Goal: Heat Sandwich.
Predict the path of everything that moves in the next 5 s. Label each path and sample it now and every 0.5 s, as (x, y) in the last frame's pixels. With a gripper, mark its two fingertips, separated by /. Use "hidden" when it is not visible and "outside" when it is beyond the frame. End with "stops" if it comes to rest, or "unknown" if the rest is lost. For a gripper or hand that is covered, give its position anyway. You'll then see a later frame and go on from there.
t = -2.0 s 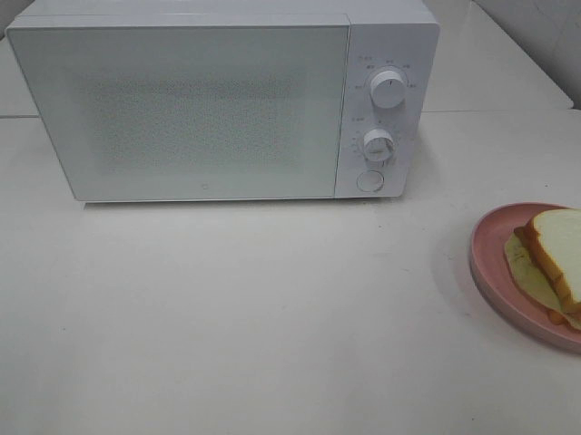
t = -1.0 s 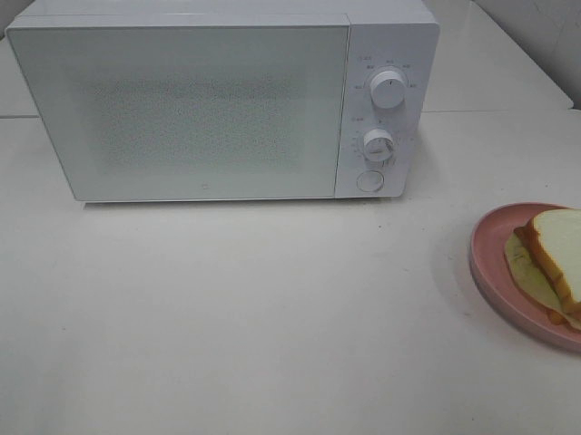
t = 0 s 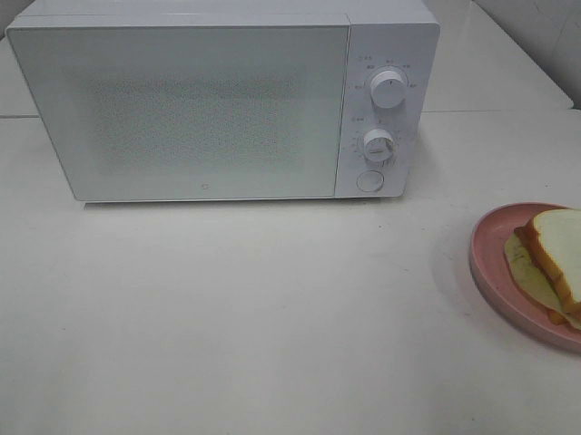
black robot gripper: outside outside outside outside (457, 145)/(450, 195) (432, 165)/(422, 208) (407, 184)/(394, 221) (395, 196)/(385, 223) (411, 204)/(418, 207) (411, 220)/(418, 223) (407, 236)/(413, 237)

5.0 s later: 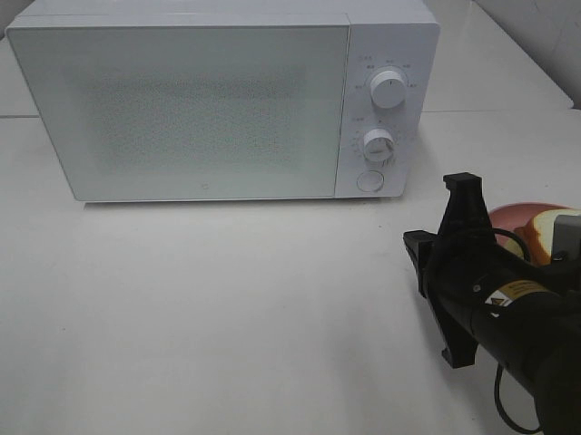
white microwave door: (192, 112) (192, 112) (192, 112) (192, 112) (192, 112) (192, 112) (192, 112) (178, 147) (122, 192) (83, 217) (83, 217)
black robot gripper: (407, 236)/(413, 237) (397, 215)/(403, 217) (382, 203)/(388, 206) (377, 187)/(382, 190) (368, 183)/(374, 185) (367, 181)/(372, 184) (367, 179)/(372, 182) (366, 179)/(371, 181) (366, 179)/(371, 181) (365, 179)/(370, 182) (363, 184)/(369, 187)

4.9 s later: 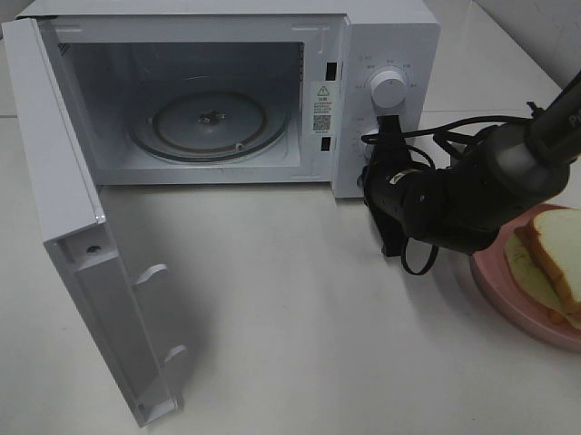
black robot gripper: (361, 180)/(367, 183) (372, 197)/(377, 201) (381, 218)/(386, 223) (388, 251)/(395, 256) (428, 269)/(433, 277) (474, 269)/(478, 282) (490, 241)/(478, 263) (509, 259)/(490, 288) (505, 275)/(473, 309) (504, 286)/(464, 320) (501, 289)/(477, 310)

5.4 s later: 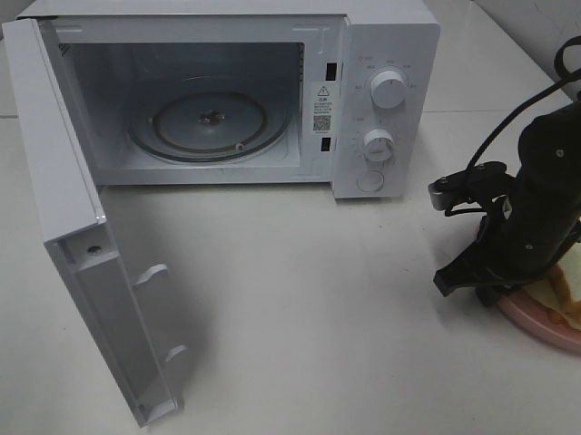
pink plate: (565, 277) (565, 277) (565, 277) (570, 270) (575, 262) (579, 253) (572, 254) (553, 261) (530, 269) (499, 272) (460, 269)
white bread sandwich: (568, 266) (568, 266) (568, 266) (572, 258) (577, 250) (579, 241) (578, 241) hidden (533, 245) (506, 245) (467, 240)
black robot gripper: (498, 292)/(488, 303) (498, 292)/(488, 303) (498, 292)/(488, 303) (514, 292)/(503, 304) (529, 293)/(519, 305) (541, 292)/(532, 304) (535, 294)/(527, 308) (526, 298)/(521, 313) (515, 308)/(511, 322) (498, 314)/(496, 329) (472, 314)/(471, 329)

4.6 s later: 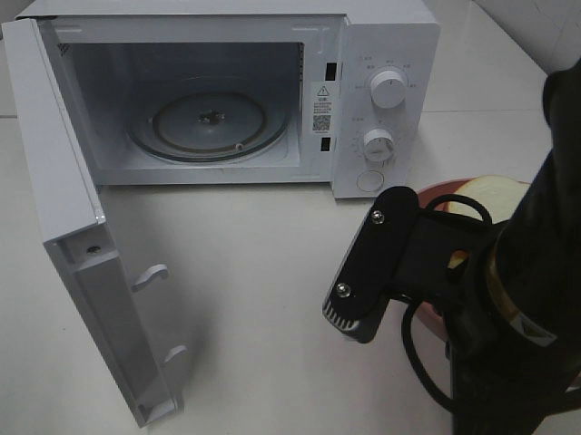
pink plate: (493, 272) (452, 268) (401, 258) (350, 249) (338, 249) (325, 248) (325, 235) (334, 221) (310, 214) (285, 206) (259, 195)
white bread sandwich: (499, 245) (459, 239) (409, 231) (351, 225) (336, 223) (318, 222) (315, 212) (325, 199) (303, 194) (280, 188) (256, 177)
black robot gripper: (494, 315)/(492, 330) (467, 314)/(466, 329) (433, 309)/(434, 324) (397, 300)/(399, 314) (389, 299)/(391, 314) (383, 292)/(386, 306) (384, 274)/(387, 287) (395, 256)/(398, 268) (366, 248)/(368, 260) (336, 241)/(339, 253) (304, 228)/(306, 239)

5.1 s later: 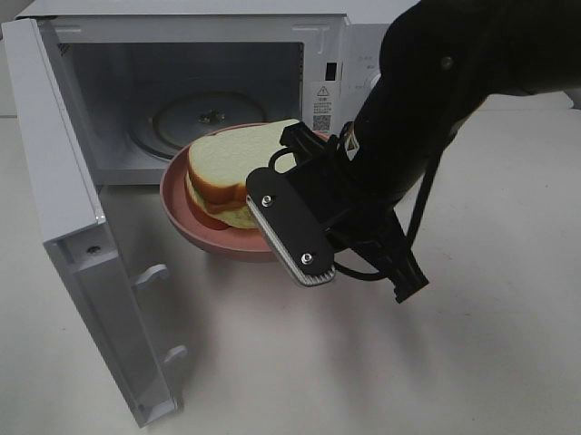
pink plate: (254, 192) (234, 184) (216, 169) (210, 153) (207, 141) (200, 123) (212, 114) (206, 102) (202, 93) (205, 105) (206, 111)
white bread sandwich: (251, 175) (233, 169) (216, 153) (209, 141) (207, 131) (201, 113) (213, 104) (207, 92) (203, 84) (206, 95) (207, 101)
black robot gripper: (297, 225)/(300, 236) (271, 216)/(273, 227) (246, 198)/(248, 208) (232, 181)/(233, 190) (220, 167)/(221, 176) (210, 148)/(211, 157) (221, 139)/(222, 148) (216, 126)/(217, 135) (213, 119)/(214, 128) (215, 130)/(216, 139) (212, 131)/(214, 150)

